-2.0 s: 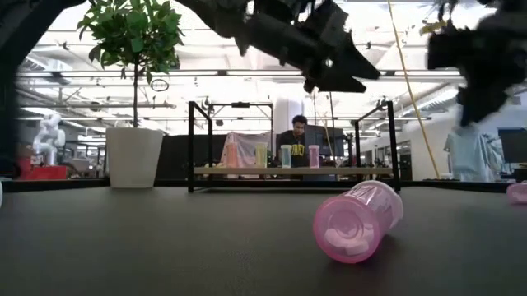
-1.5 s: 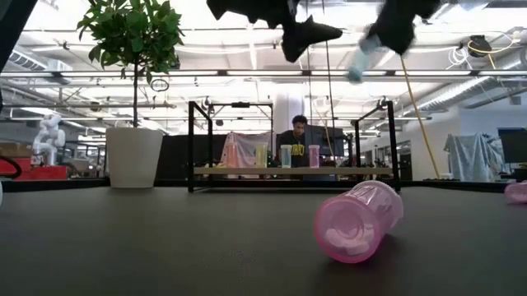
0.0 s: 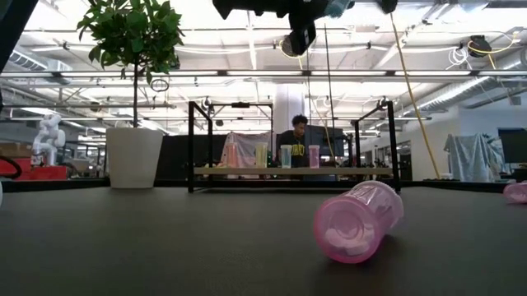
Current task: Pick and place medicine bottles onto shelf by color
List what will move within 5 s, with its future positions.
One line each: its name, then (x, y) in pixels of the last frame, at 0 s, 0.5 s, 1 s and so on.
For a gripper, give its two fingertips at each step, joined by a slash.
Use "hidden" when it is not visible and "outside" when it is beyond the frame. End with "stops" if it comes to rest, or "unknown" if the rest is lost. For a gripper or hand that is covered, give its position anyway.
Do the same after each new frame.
blue medicine bottle: (339, 4) hidden hidden hidden hidden (360, 12) (350, 21) (342, 27) stops
left gripper: (315, 35)/(326, 7) (314, 25)/(325, 4) (314, 15)/(323, 1) (327, 14)/(331, 4) (343, 14)/(342, 10) (349, 18)/(346, 12) (321, 31)/(332, 8) (324, 32)/(335, 13) (330, 25)/(340, 6) (335, 18)/(346, 2) (338, 21)/(350, 4)
right gripper: (341, 0)/(351, 6) outside outside outside outside (361, 20)/(358, 32) (350, 31)/(348, 42) (338, 38)/(339, 48) stops

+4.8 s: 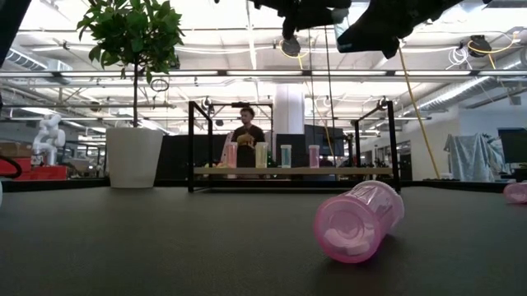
blue medicine bottle: (342, 30) (342, 30) (337, 36) (306, 95) (294, 137) (289, 150) (292, 150) (291, 151) stops
left gripper: (338, 21)/(351, 3) (338, 21)/(349, 5) (337, 27)/(343, 14) (307, 87)/(313, 81) (295, 128)/(303, 127) (290, 141)/(297, 141) (293, 140)/(301, 140) (292, 141)/(300, 141) (291, 143)/(300, 142) (290, 145)/(300, 142) (290, 140)/(302, 140)
right gripper: (337, 40)/(340, 50) (337, 40)/(340, 50) (345, 60)/(350, 69) (355, 61)/(361, 72) (361, 65)/(368, 75) stops

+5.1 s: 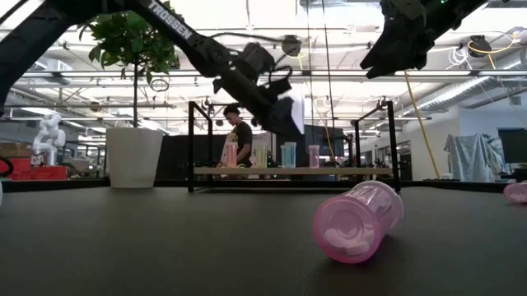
pink medicine bottle: (521, 193) (521, 193) (521, 193) (521, 193) (521, 193) (521, 193) (521, 193) (507, 192) (385, 113) (357, 1) hidden
left gripper: (291, 137)/(303, 138) (291, 67)/(301, 54) (307, 19)/(297, 14) (243, 53)/(254, 37) (233, 44)/(240, 35) (220, 39)/(225, 34) (204, 39)/(210, 35) (207, 56)/(214, 51) (296, 35)/(303, 24) outside outside
right gripper: (360, 67)/(366, 76) (361, 69)/(369, 85) (388, 25)/(390, 64) (454, 114)/(473, 142) (469, 152)/(479, 162) (485, 183)/(494, 181) (503, 203)/(525, 200) (500, 198)/(504, 202) (380, 114)/(385, 122) (354, 0)/(363, 2) outside

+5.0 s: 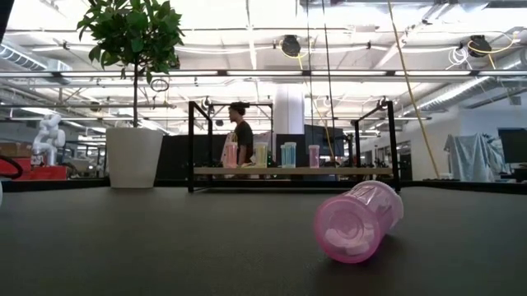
pink medicine bottle: hidden (335, 1) hidden hidden hidden (334, 3) (325, 20) (323, 86) (325, 97) (330, 34) hidden
left gripper: outside outside outside outside outside outside (321, 13)/(328, 13) (322, 78)/(328, 75) (323, 88)/(329, 83) (324, 30)/(331, 28) outside
right gripper: outside outside outside outside outside (337, 6)/(344, 9) (339, 32)/(354, 39) (352, 40)/(369, 47) (355, 43)/(373, 54) outside outside

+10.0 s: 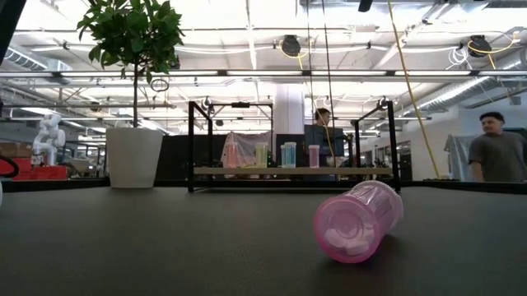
pink medicine bottle: hidden hidden hidden hidden hidden (329, 188) (329, 188) (329, 188) (328, 163) (324, 101) (321, 38)
right gripper: outside outside outside outside outside outside outside outside (334, 166)/(339, 173) (327, 104)/(332, 113) (319, 43)/(325, 54)

